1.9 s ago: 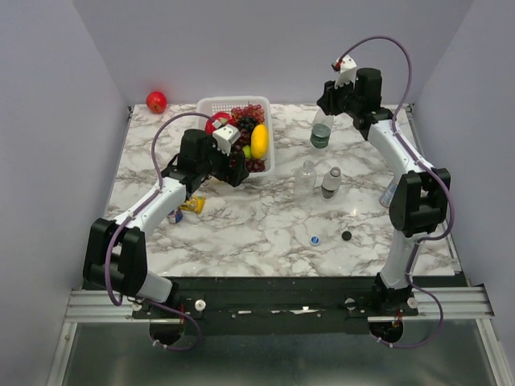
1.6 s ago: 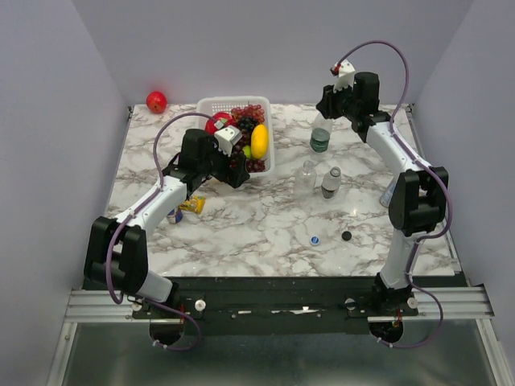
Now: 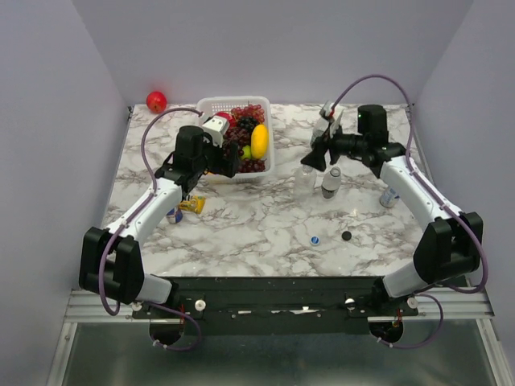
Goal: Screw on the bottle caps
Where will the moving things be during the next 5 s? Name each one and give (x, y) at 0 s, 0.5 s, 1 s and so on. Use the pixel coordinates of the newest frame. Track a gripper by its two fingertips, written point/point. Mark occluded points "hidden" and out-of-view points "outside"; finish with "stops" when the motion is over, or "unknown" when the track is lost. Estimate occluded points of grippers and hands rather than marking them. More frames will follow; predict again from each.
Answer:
clear unlabelled bottle: (305, 180) (300, 178) (289, 172) (280, 176) (277, 179) (264, 177) (246, 173) (234, 170) (231, 171) (239, 183) (252, 202)
robot's left gripper: (217, 153)/(240, 162) (226, 160)/(246, 170) (262, 176)/(273, 199) (275, 179)/(286, 201) (278, 187)/(285, 204) (268, 186)/(275, 203) (250, 180)/(259, 196) (237, 179)/(247, 193) (236, 180)/(246, 194) (236, 186)/(246, 200) (258, 215)/(263, 233)
robot's right gripper: (301, 160)/(311, 146) (301, 167)/(305, 161) (291, 151)/(294, 145) (278, 159)/(280, 154) (277, 161)/(279, 155) (302, 153)/(309, 135) (316, 238)/(313, 220) (317, 247)/(311, 231) (317, 248)/(312, 236) (315, 243)/(312, 237) (292, 181)/(291, 173)

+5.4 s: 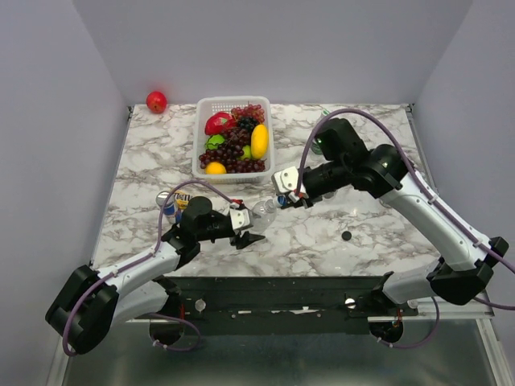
clear unlabelled bottle: (262, 216) (262, 218) (262, 216) (257, 210) (254, 201) (253, 196) (259, 199) (264, 198) (260, 186) (260, 178) (266, 182)
blue bottle cap: (281, 200) (278, 207) hidden (270, 194) (268, 187) (267, 180) (274, 184) (278, 185) hidden (270, 160) (281, 167)
robot's left gripper: (262, 218)/(266, 237) (262, 216)/(265, 235) (260, 215)/(264, 234) (258, 210)/(263, 229) (242, 198)/(252, 213) (245, 199)/(255, 215) (259, 199)/(265, 217) (262, 203)/(267, 221) (260, 199)/(267, 215) (255, 186)/(263, 202) (257, 192)/(261, 209)
robot's right gripper: (280, 204)/(277, 196) (277, 209)/(274, 201) (278, 209)/(274, 201) (274, 204)/(271, 196) (259, 183)/(262, 177) (256, 164)/(268, 150) (280, 200)/(278, 169) (278, 204)/(267, 172) (281, 200)/(273, 169) (297, 197)/(297, 169) (280, 192)/(276, 159)

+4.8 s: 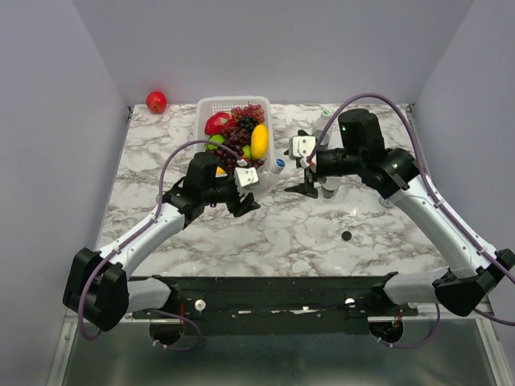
clear unlabelled bottle: (266, 180) (266, 185) (263, 177) (262, 177) (263, 182) (263, 181) (264, 179) (266, 174) (275, 162) (295, 146) (294, 151)
blue bottle cap: (279, 163) (282, 170) (281, 161) (280, 162) (282, 167) (282, 166) (281, 162) (281, 154) (284, 143) hidden hidden
robot's left gripper: (256, 188)/(261, 205) (255, 195)/(259, 212) (252, 185)/(258, 201) (251, 188)/(256, 205) (252, 189)/(257, 207) (253, 187)/(257, 205) (253, 186)/(257, 205) (253, 179)/(262, 195) (242, 172)/(258, 196) (236, 181)/(250, 204) (234, 182)/(248, 205)
robot's right gripper: (285, 188)/(284, 155) (282, 199)/(277, 167) (283, 191)/(286, 161) (284, 178)/(287, 150) (279, 176)/(279, 156) (277, 175)/(278, 160) (276, 173)/(277, 162) (274, 158)/(276, 151) (287, 141)/(292, 133) (293, 126)/(298, 119) (290, 133)/(294, 127)

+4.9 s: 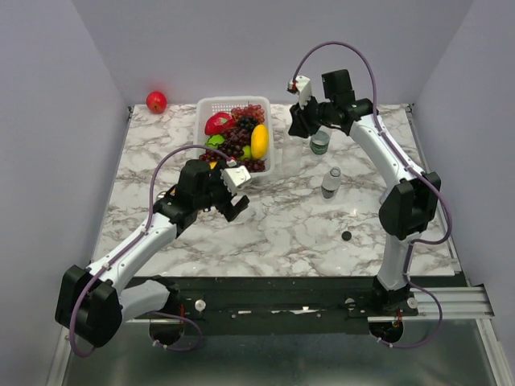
small black-label bottle: (331, 183) (331, 183) (331, 183) (331, 183) (331, 183) (331, 183) (331, 183) (326, 186) (318, 189) (299, 197) (296, 193)
robot's left gripper: (234, 182)/(248, 205) (234, 183)/(248, 206) (235, 184)/(249, 207) (236, 184)/(249, 207) (235, 183)/(249, 206) (235, 182)/(249, 205) (237, 182)/(251, 205) (237, 183)/(250, 206) (252, 188)/(263, 213) (288, 189)/(295, 215) (296, 190)/(301, 213)
robot's right gripper: (290, 132)/(294, 126) (290, 133)/(295, 127) (289, 137)/(296, 129) (289, 137)/(296, 128) (287, 136)/(294, 127) (300, 125)/(308, 113) (329, 171)/(341, 159) (330, 172)/(338, 165) (324, 174)/(327, 170) (301, 178)/(302, 173) (299, 172)/(300, 167)

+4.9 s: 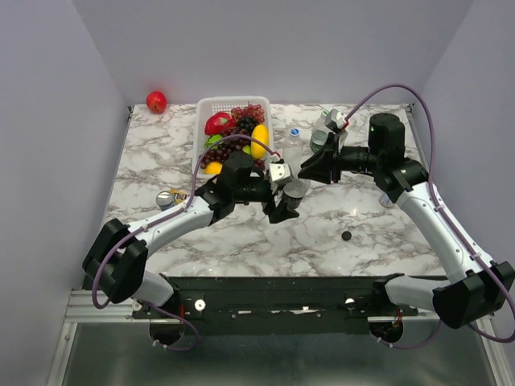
small black-label bottle: (295, 193) (298, 193) (293, 193) (275, 213) (272, 214) (272, 214) (270, 218) (270, 223) (268, 223) stops
black bottle cap: (346, 236) (346, 236) (346, 236) (346, 236) (346, 235) (345, 233) (337, 214) (305, 200) (280, 211) hidden (273, 216)
robot's left gripper: (294, 190)/(300, 214) (299, 191)/(302, 211) (292, 195)/(295, 213) (271, 213)/(273, 231) (268, 213)/(271, 232) (268, 213)/(270, 232) (265, 219)/(267, 238) (270, 217)/(271, 236) (270, 216)/(272, 235) (270, 219)/(271, 239) (268, 220)/(270, 239)
robot's right gripper: (299, 172)/(301, 167) (298, 174)/(299, 169) (315, 163)/(321, 151) (337, 234)/(340, 218) (346, 239)/(348, 224) (345, 236)/(347, 225) (341, 212)/(342, 205) (294, 204)/(291, 195) (283, 215)/(279, 206) (277, 219)/(273, 211) (276, 219)/(273, 211)

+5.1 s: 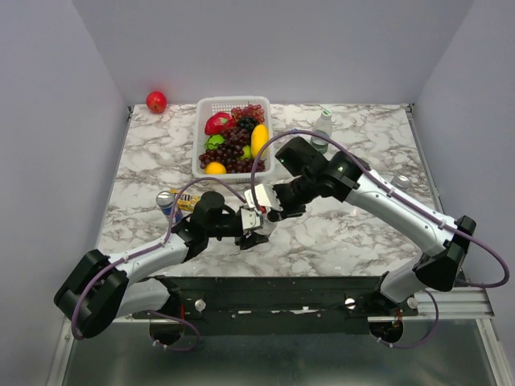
small black-label bottle: (266, 226) (263, 225) (262, 223) (261, 219) (261, 218) (261, 219) (262, 219) (262, 217) (262, 214) stops
black bottle cap: (273, 216) (269, 214) (267, 212) hidden (267, 204) (268, 206) hidden hidden hidden hidden hidden
robot's left gripper: (268, 220)/(270, 240) (263, 222)/(268, 240) (262, 220)/(267, 238) (263, 216)/(268, 234) (263, 215)/(268, 233) (264, 218)/(269, 236) (264, 218)/(269, 236) (266, 215)/(271, 233) (265, 211)/(270, 228) (264, 209)/(270, 226) (262, 204)/(269, 220)
robot's right gripper: (275, 219)/(272, 210) (270, 216)/(268, 208) (269, 214)/(269, 205) (266, 211)/(268, 192) (278, 215)/(278, 191) (270, 209)/(266, 183) (274, 222)/(263, 197) (272, 221)/(261, 196) (272, 219)/(261, 194) (273, 215)/(263, 190) (270, 212)/(262, 186)

